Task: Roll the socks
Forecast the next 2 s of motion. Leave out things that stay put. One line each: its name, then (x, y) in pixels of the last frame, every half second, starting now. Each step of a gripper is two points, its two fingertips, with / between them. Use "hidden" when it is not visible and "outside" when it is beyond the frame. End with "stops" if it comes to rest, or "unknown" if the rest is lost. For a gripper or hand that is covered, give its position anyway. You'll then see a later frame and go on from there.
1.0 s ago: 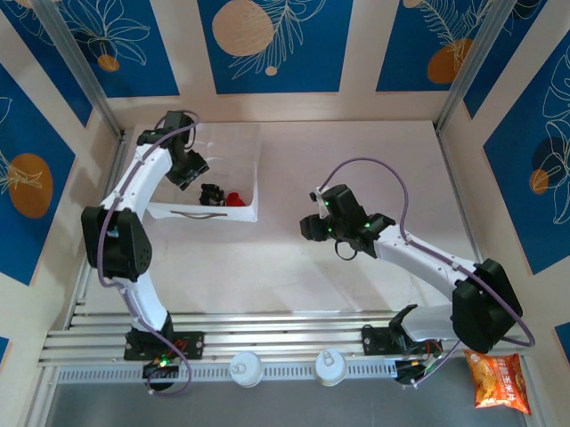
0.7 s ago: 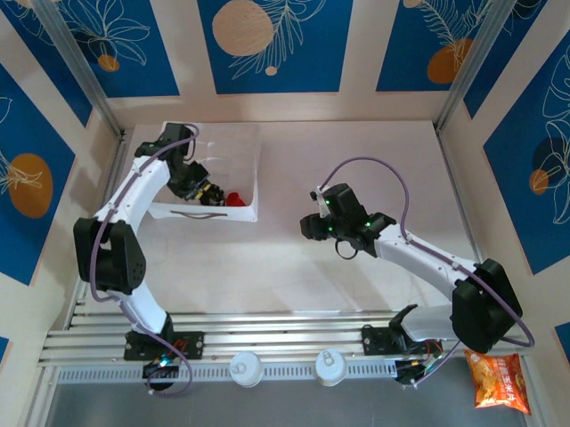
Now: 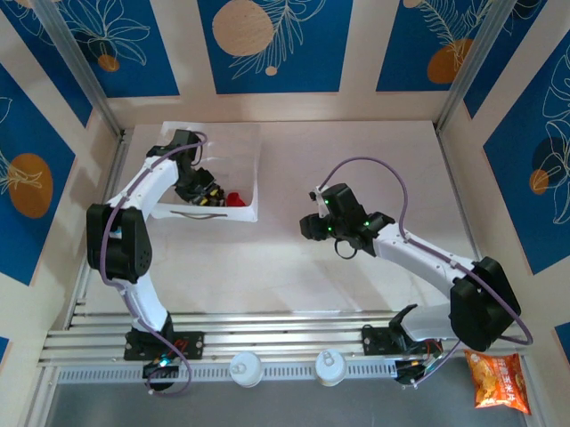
black rolled socks: (212, 197) (210, 197) (209, 197) (211, 190) (212, 186)
robot's left gripper: (207, 200)/(213, 195) (180, 189)/(205, 166) (132, 246)/(166, 233) (157, 223)/(189, 220) (161, 216)/(192, 214)
robot's right gripper: (304, 224)/(315, 222) (310, 213)/(339, 207) (366, 227)/(400, 224) (356, 207)/(386, 204) (355, 203)/(383, 200)

